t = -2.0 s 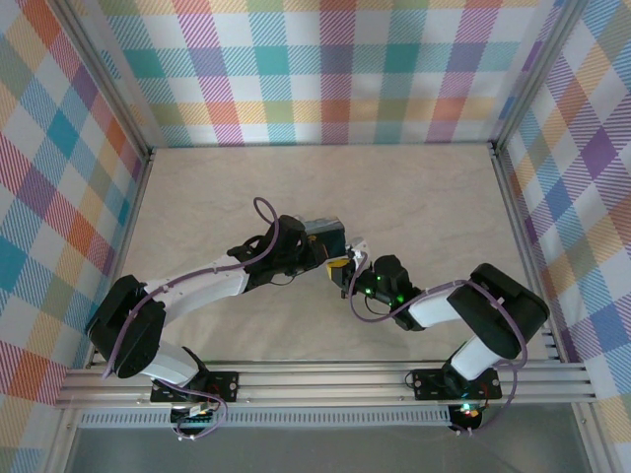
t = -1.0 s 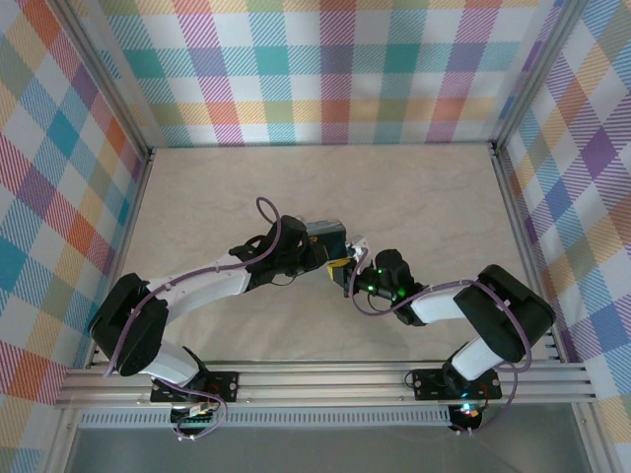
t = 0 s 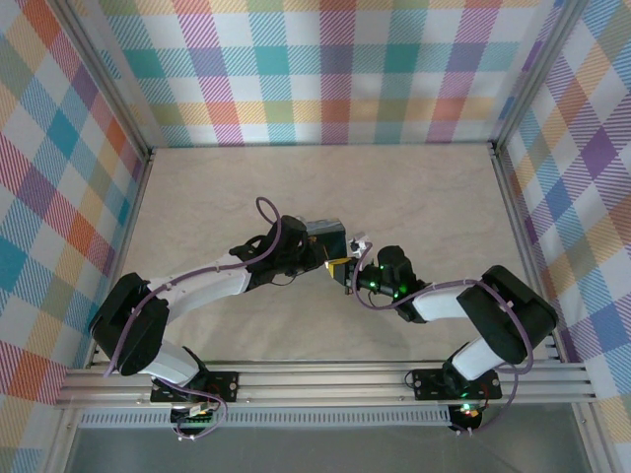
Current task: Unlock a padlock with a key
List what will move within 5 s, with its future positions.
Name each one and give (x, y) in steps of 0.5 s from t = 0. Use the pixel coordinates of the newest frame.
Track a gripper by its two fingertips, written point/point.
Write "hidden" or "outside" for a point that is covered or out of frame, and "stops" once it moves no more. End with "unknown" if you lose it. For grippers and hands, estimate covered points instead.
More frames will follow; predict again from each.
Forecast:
robot's left gripper: (320, 252)/(326, 251) (319, 251)/(325, 249) (318, 251)/(324, 249) (319, 250)/(326, 248) (320, 257)/(332, 252) (309, 259)/(324, 250) (315, 270)/(324, 260) (320, 264)/(325, 255) (322, 259)/(327, 250) (310, 272)/(317, 261) (295, 270)/(302, 259)

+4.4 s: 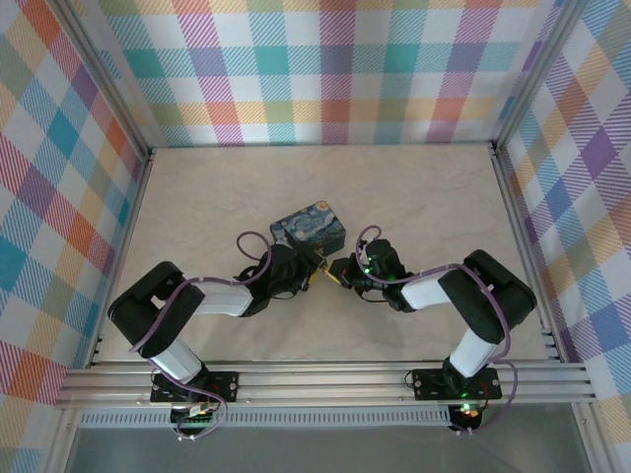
Starry Night tin box: (308, 233) (312, 235) (319, 235) stops
robot's left gripper: (317, 265)/(322, 254) (298, 271)/(305, 261) (293, 259)/(300, 248) (308, 263)/(316, 254) (316, 265)/(322, 256) (311, 267)/(318, 259) (296, 260)/(305, 251) (287, 265)/(296, 257) (277, 266)/(285, 258) (273, 267)/(282, 258) (276, 272)/(285, 263)
robot's right gripper: (327, 266)/(327, 266) (327, 268)/(327, 269) (327, 268)/(327, 268) (327, 268)/(327, 268) (327, 268)/(327, 268) (328, 268)/(329, 269) (323, 264)/(332, 267) (315, 267)/(327, 267) (311, 264)/(325, 264) (312, 263)/(321, 263) (318, 265)/(320, 265)

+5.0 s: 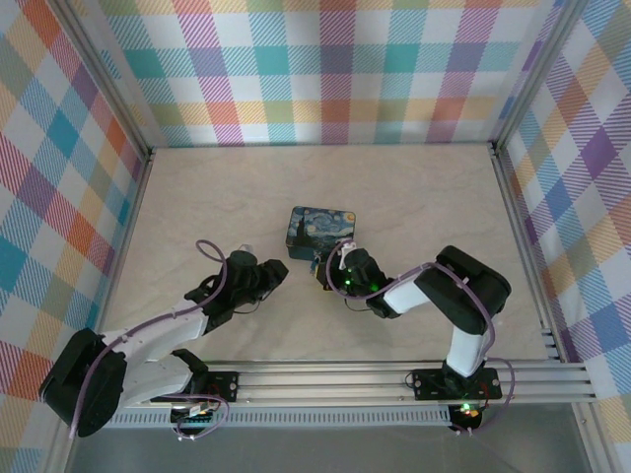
robot's left gripper: (276, 271)/(285, 263) (290, 268)/(299, 261) (302, 250)/(314, 248) (308, 260)/(322, 263) (308, 255)/(323, 260) (308, 257)/(322, 262) (316, 257)/(324, 260) (318, 257)/(326, 259) (317, 252)/(328, 255) (316, 247)/(328, 250) (317, 253)/(329, 256)
robot's right gripper: (318, 265)/(320, 265) (318, 263)/(320, 263) (332, 256)/(341, 254) (350, 262)/(362, 260) (357, 263)/(369, 261) (357, 264)/(369, 262) (355, 266)/(367, 264) (355, 266)/(367, 264) (355, 232)/(372, 232) (347, 223)/(360, 226) (346, 227)/(356, 229)

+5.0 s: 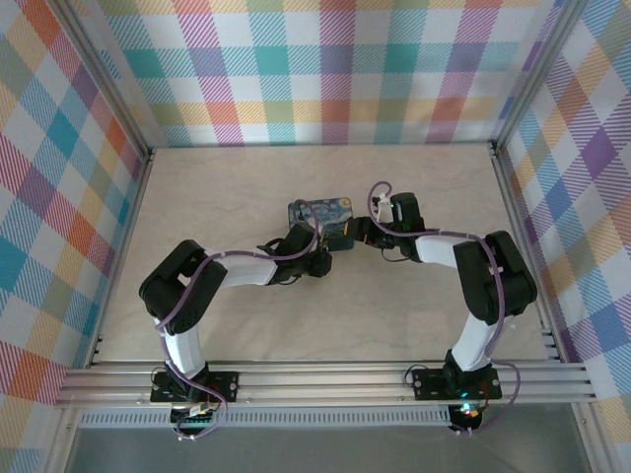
robot's left gripper: (317, 253)/(329, 256) (320, 249)/(331, 252) (324, 248)/(331, 249) (326, 248)/(329, 248) stops
robot's right gripper: (346, 227)/(356, 229) (345, 228)/(355, 230) (345, 228)/(355, 230) (345, 229)/(356, 232) (356, 239)/(374, 235) (333, 275)/(347, 253) (326, 277)/(338, 257) (326, 270)/(334, 257) (323, 262)/(330, 254) (329, 258)/(333, 254) (329, 256)/(330, 256)

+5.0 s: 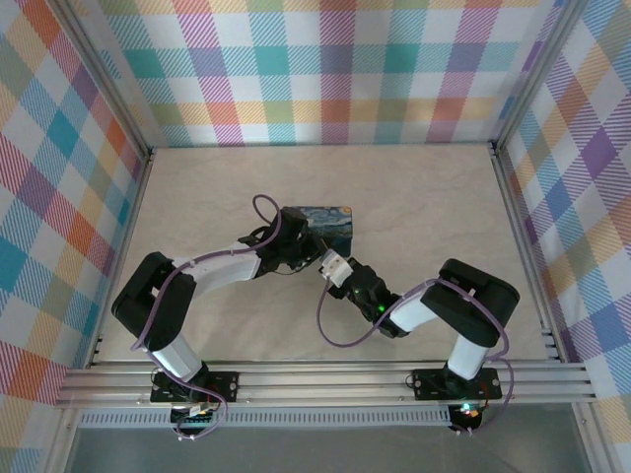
small silver key: hidden hidden hidden (334, 264) (338, 260) (327, 260) (323, 260) stops
robot's left gripper: (324, 246)/(326, 244) (323, 245)/(325, 244) (314, 251)/(326, 244) (273, 228)/(295, 218) (282, 223)/(304, 216) (284, 226)/(304, 220) (282, 235)/(302, 228) stops
robot's right gripper: (329, 256)/(330, 256) (327, 256)/(328, 256) (330, 264)/(331, 264) (338, 263)/(338, 263) (340, 258)/(341, 258) (347, 255)/(353, 256) (344, 250)/(354, 252) (335, 241)/(345, 243) (324, 238)/(334, 239) (323, 244)/(330, 245) (325, 246)/(329, 247)

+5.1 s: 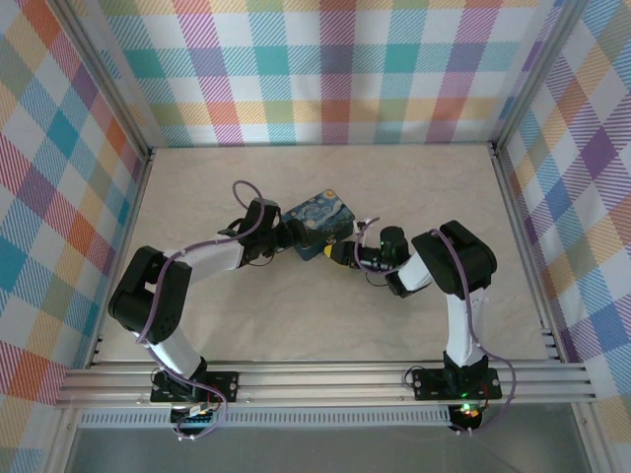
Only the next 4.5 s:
small blue padlock: hidden hidden hidden hidden hidden hidden (331, 252) (337, 250) (343, 239) (354, 236)
small silver key: (322, 258) (321, 257) (320, 256) (320, 257) (323, 258) (326, 259) (329, 260) (334, 259) (341, 246) (350, 241)
robot's right gripper: (326, 246)/(332, 246) (328, 239)/(339, 239) (325, 235)/(336, 234) (323, 240)/(330, 239) (326, 240)/(330, 240) (329, 241)/(331, 241) (333, 243)/(333, 243) (342, 241)/(342, 242) (349, 231)/(349, 231) (367, 227)/(367, 227)

